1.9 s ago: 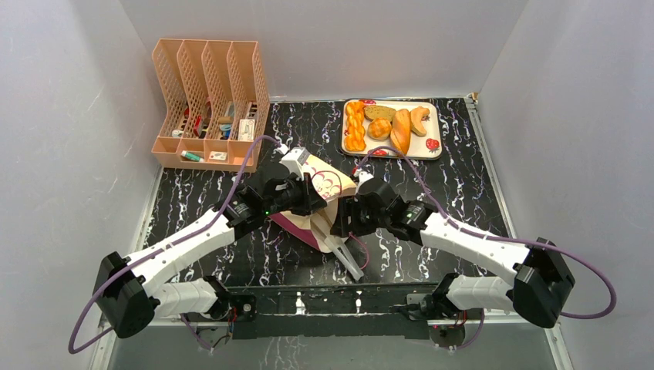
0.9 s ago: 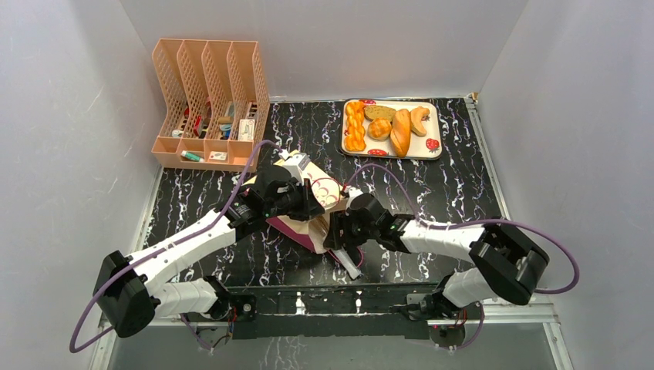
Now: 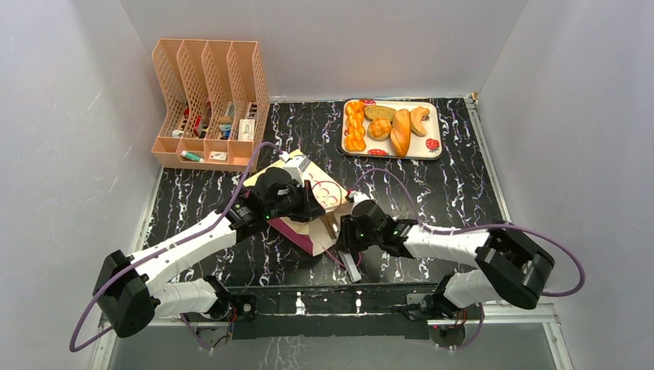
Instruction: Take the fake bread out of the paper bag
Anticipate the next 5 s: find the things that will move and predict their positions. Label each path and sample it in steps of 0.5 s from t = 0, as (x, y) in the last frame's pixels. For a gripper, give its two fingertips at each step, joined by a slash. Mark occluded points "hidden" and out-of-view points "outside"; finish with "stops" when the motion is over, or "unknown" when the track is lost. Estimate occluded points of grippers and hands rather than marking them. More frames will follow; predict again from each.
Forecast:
paper bag: (298, 200) (299, 199) (294, 203) (288, 208) (286, 213) stops
metal tongs: (340, 245) (337, 252) (328, 253) (326, 255) (320, 266) (320, 267) (319, 266) (318, 265) (317, 263) (319, 264) (324, 266)
robot's left gripper: (324, 211)/(324, 211) (323, 210)/(323, 210) (319, 217)/(319, 217) (315, 222)/(315, 222) (313, 226)/(313, 226) stops
robot's right gripper: (336, 247)/(340, 246) (332, 255)/(335, 255) (326, 257)/(328, 258) (318, 247)/(326, 249) (330, 237)/(341, 234) (327, 281)/(338, 272) (326, 278)/(338, 269) (316, 272)/(325, 265) (311, 271)/(320, 264) (323, 270)/(329, 266) (326, 266)/(332, 261)

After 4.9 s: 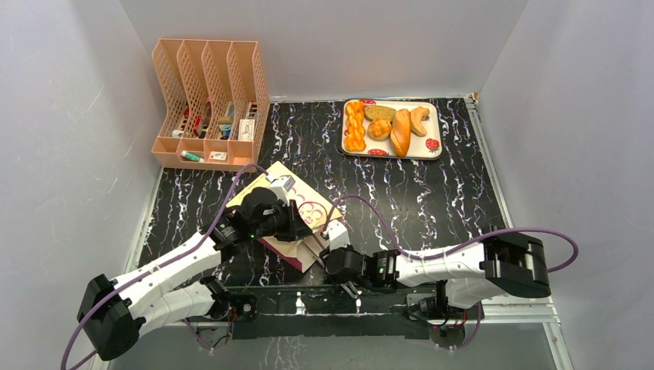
paper bag: (285, 215) (284, 217) (282, 218) (275, 218) (271, 214) (267, 210) (262, 208) (259, 208) stops
metal tongs: (325, 267) (320, 261) (315, 255) (315, 254) (327, 246) (337, 238) (345, 230) (350, 217) (352, 212) stops
fake croissant: hidden hidden hidden hidden hidden (301, 218) (308, 210) (320, 205) (327, 197) (330, 186) (333, 175)
robot's left gripper: (312, 231)/(312, 231) (313, 232)/(313, 232) (312, 233)/(312, 233) (304, 229)/(304, 229) (300, 216)/(300, 216) (295, 211)/(295, 211) (296, 204)/(296, 204) (293, 198)/(293, 198) stops
robot's right gripper: (327, 269)/(333, 264) (325, 261)/(333, 255) (316, 257)/(322, 252) (318, 256)/(323, 251) (331, 255)/(337, 250) (344, 249)/(350, 245) (348, 237)/(354, 234) (353, 226)/(359, 222) (353, 215)/(360, 213) (360, 212)/(367, 209) (357, 192)/(365, 189)

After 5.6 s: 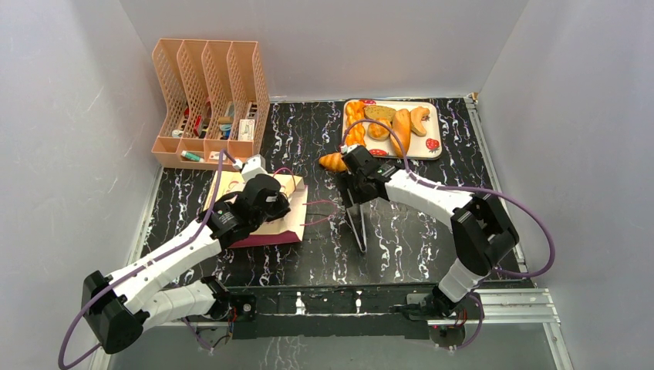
metal tongs: (352, 212) (352, 212) (351, 211) (350, 210) (352, 203) (353, 201) (350, 198) (348, 190) (345, 182) (347, 186) (352, 184)
fake croissant: (336, 162) (336, 162) (337, 162) (330, 158) (329, 157) (329, 157) (324, 153) (319, 148) (316, 142) (322, 140) (332, 141)
robot's right gripper: (347, 202)/(365, 195) (343, 212)/(361, 205) (344, 212)/(359, 206) (346, 208)/(349, 208) (346, 205)/(349, 204) (347, 207)/(355, 205) (346, 205)/(355, 202) (342, 195)/(352, 192) (340, 184)/(341, 183) (341, 190)/(343, 190) (346, 188)/(348, 187)

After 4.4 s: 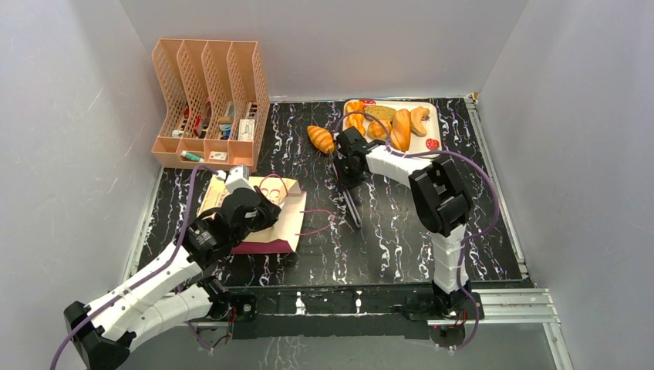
metal tongs: (346, 186) (351, 185) (358, 177) (368, 162) (381, 161) (395, 163) (398, 171) (399, 182) (388, 202) (377, 216) (374, 216)
fake croissant: (321, 140) (330, 141) (342, 131) (355, 112) (374, 111) (394, 114) stops
robot's left gripper: (278, 207)/(278, 207) (278, 208)/(278, 208) (278, 207)/(278, 207) (280, 207)/(280, 207) (284, 209)/(284, 209) (288, 214)/(288, 214) (287, 215)/(292, 214) (284, 214)/(294, 213) (275, 198)/(291, 195) (261, 183)/(283, 180) (240, 177)/(273, 172)
robot's right gripper: (340, 189)/(342, 189) (345, 188)/(347, 187) (352, 187)/(354, 187) (363, 166)/(365, 165) (390, 151)/(392, 151) (394, 160)/(397, 160) (392, 170)/(398, 171) (395, 177)/(402, 179) (380, 202)/(388, 203) (369, 215)/(377, 215) (356, 207)/(383, 208)

